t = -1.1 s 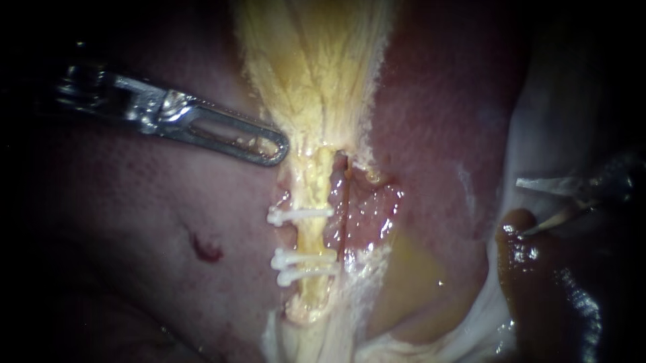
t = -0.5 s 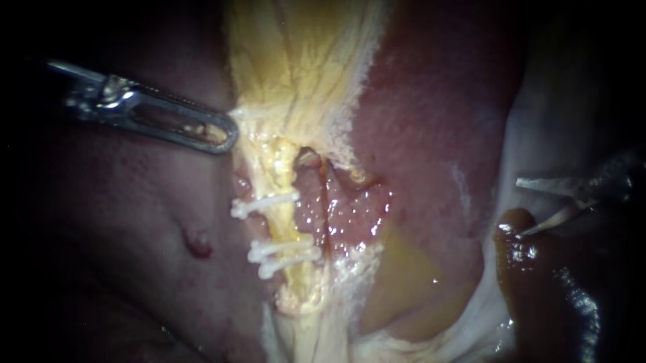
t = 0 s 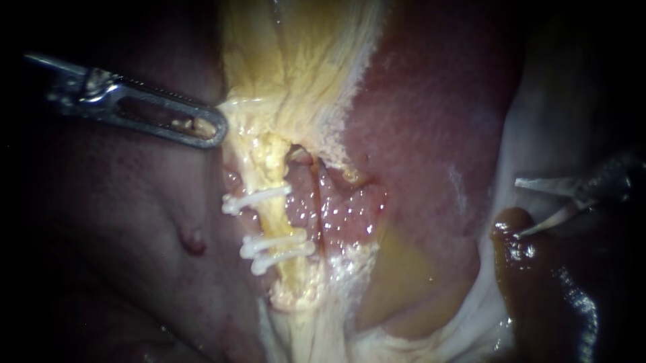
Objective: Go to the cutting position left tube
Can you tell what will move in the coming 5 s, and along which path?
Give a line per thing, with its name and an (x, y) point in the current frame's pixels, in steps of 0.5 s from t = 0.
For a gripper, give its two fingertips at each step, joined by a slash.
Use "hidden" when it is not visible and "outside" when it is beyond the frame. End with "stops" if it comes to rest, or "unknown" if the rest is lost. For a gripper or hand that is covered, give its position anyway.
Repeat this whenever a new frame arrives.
left gripper: (226, 129)/(223, 134) (225, 130)/(222, 135) (227, 132)/(224, 137) (229, 133)/(226, 138) (231, 134)/(228, 139) (232, 134)/(229, 139) (230, 135)/(227, 140) (231, 134)/(228, 139) (233, 135)/(230, 140) stops
right gripper (scissors): (516, 183)/(521, 235) (499, 185)/(506, 237) (445, 191)/(448, 249) (386, 201)/(388, 258) (328, 212)/(330, 265) (297, 212)/(297, 264) (302, 203)/(304, 252) (291, 208)/(288, 258) (268, 210)/(266, 260) (245, 213)/(244, 261) (224, 217)/(226, 264)

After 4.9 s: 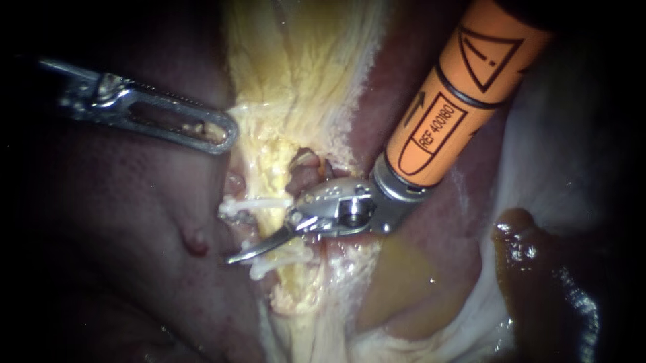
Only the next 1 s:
yellow tube with white clips: (276, 224) (270, 229) (265, 233)
right gripper (scissors): (226, 215)/(227, 262) (214, 223)/(219, 274) (205, 232)/(214, 284)

